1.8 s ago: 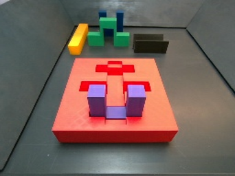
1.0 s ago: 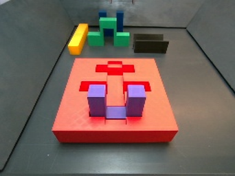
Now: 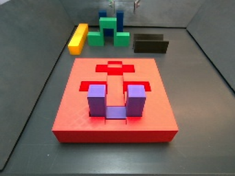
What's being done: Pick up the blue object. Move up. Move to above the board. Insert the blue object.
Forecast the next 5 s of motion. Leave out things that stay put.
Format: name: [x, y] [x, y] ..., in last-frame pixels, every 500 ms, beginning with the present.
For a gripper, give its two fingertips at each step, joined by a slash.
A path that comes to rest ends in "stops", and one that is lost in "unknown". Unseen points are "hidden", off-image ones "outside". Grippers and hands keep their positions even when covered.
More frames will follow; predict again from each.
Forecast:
blue U-shaped block: [111, 24] [111, 24] [111, 24] [111, 24] [111, 24] [112, 24] [113, 24] [112, 24] [114, 16] [114, 4] hidden
gripper: [134, 13]/[114, 13] [133, 19]/[114, 19] [133, 21]/[114, 21] [133, 20]/[114, 20] [134, 19]/[115, 20] [129, 20]/[120, 20] [127, 20]/[118, 20] [125, 21]/[116, 21] [128, 15]/[119, 15] outside outside

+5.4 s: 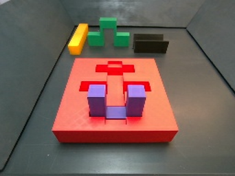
blue U-shaped block: hidden hidden hidden hidden [105, 11] [122, 23] [123, 31] [121, 35] [120, 42] [120, 48] [118, 49]
gripper: outside outside outside outside outside [147, 17]/[129, 17] [147, 26]/[130, 25] [145, 30]/[128, 30] [142, 39]/[127, 38] [143, 44]/[127, 44] [142, 45]/[127, 45]

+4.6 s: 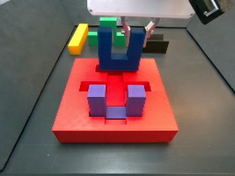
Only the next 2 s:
blue U-shaped block: [120, 49] [118, 50] [119, 49] [117, 51] [115, 58]
gripper: [143, 45]/[128, 44] [140, 45]/[125, 45] [140, 44]/[125, 44] [138, 47]/[123, 47] [137, 51]/[122, 51]

